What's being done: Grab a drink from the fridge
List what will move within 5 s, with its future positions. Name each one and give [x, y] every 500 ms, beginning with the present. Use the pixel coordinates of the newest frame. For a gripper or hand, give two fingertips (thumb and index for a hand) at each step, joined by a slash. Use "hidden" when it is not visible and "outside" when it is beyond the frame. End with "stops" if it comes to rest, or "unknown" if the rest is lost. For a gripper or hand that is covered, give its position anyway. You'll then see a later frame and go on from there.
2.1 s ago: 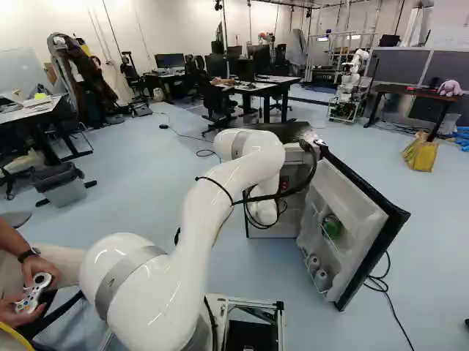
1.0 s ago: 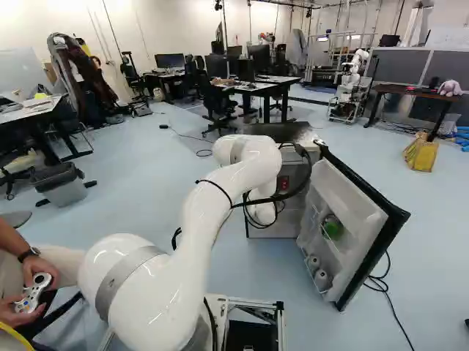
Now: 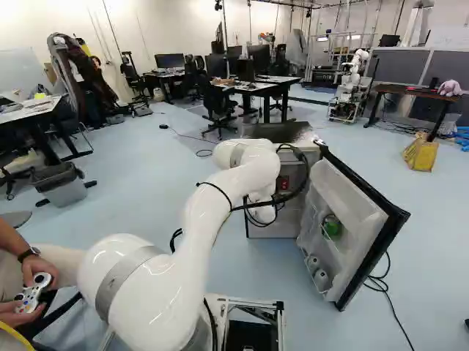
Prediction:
robot gripper: [252, 184]/[279, 184] [254, 183]/[277, 183] [256, 183]/[275, 183] [258, 183]/[273, 183] [259, 183]/[272, 183] [261, 183]/[271, 183] [261, 182]/[272, 182] stops
hand on the right: [29, 286]/[51, 288] [28, 286]/[50, 288] [26, 286]/[50, 288] [25, 286]/[50, 288] [23, 286]/[49, 288] [22, 287]/[49, 287] stops

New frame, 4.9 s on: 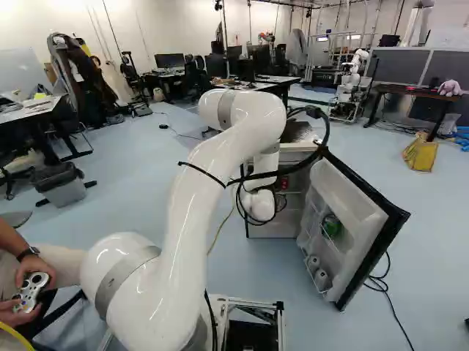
red soda can: hidden hidden hidden hidden [270, 174] [271, 170] [271, 166] [272, 163] [272, 159] [271, 151] [272, 144]
robot gripper: [261, 179]/[273, 179] [262, 178]/[274, 178] [262, 178]/[275, 178] [263, 177]/[275, 177] [264, 175]/[277, 175] [264, 172]/[278, 172] [264, 168]/[278, 168] [265, 164]/[279, 164] [265, 160]/[279, 160] [265, 152]/[279, 152] [265, 145]/[279, 145]

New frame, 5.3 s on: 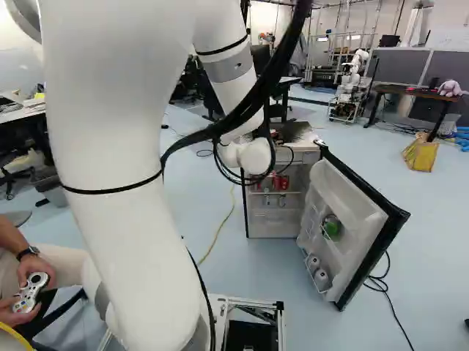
red soda can: [272, 140] hidden hidden hidden hidden [281, 131] stops
robot gripper: [265, 141]/[279, 141] [265, 136]/[280, 136] [266, 131]/[280, 131] [269, 131]/[283, 131] [272, 131]/[285, 131] [276, 132]/[288, 132] [277, 132]/[290, 132] [277, 133]/[290, 133] [277, 133]/[291, 133] [274, 132]/[294, 133] [268, 131]/[299, 132]
hand on the left: [20, 298]/[40, 305] [20, 298]/[40, 305] [20, 298]/[40, 305] [20, 299]/[41, 305] [20, 299]/[41, 305] [20, 299]/[42, 305] [20, 299]/[42, 305] [20, 299]/[42, 305] [20, 304]/[42, 304] stops

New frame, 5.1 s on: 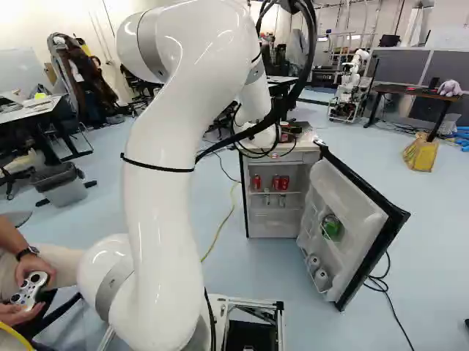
robot gripper: [267, 131]/[300, 132] [265, 132]/[300, 132] [262, 132]/[300, 134] [263, 132]/[302, 134] [269, 129]/[311, 132] [283, 129]/[325, 136] [298, 132]/[341, 144] [310, 135]/[354, 153] [317, 141]/[361, 163] [323, 148]/[364, 171] [327, 154]/[367, 179]
hand on the left: [20, 308]/[42, 303] [20, 307]/[41, 303] [20, 307]/[41, 303] [20, 300]/[40, 303] [18, 297]/[40, 303] stops

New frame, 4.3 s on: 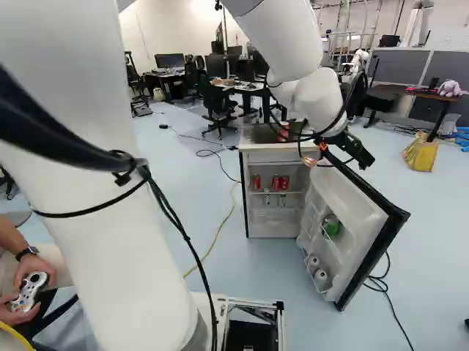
robot gripper: [322, 145]/[363, 168] [326, 152]/[365, 176] [329, 155]/[370, 183] [335, 153]/[377, 185] [345, 153]/[387, 182] [357, 153]/[396, 181] [367, 156]/[404, 184] [375, 160]/[412, 188] [381, 165]/[417, 193] [377, 174]/[413, 201] [376, 178]/[411, 205]

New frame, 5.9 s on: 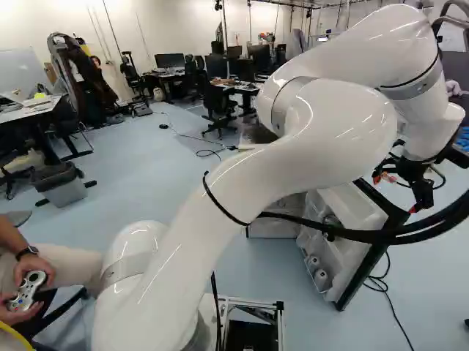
black mini fridge door with white shelves: [347, 226] [343, 227] [340, 228] [336, 229] [328, 230] [317, 230] [306, 228] [298, 225] [295, 223] [292, 220] [289, 218]
robot gripper: [374, 183]/[410, 212] [368, 183]/[402, 212] [361, 184]/[395, 213] [355, 184]/[388, 213] [347, 184]/[377, 213] [339, 183]/[369, 212] [331, 183]/[361, 211] [322, 184]/[352, 211] [313, 183]/[343, 209] [305, 183]/[334, 207] [296, 182]/[325, 205]

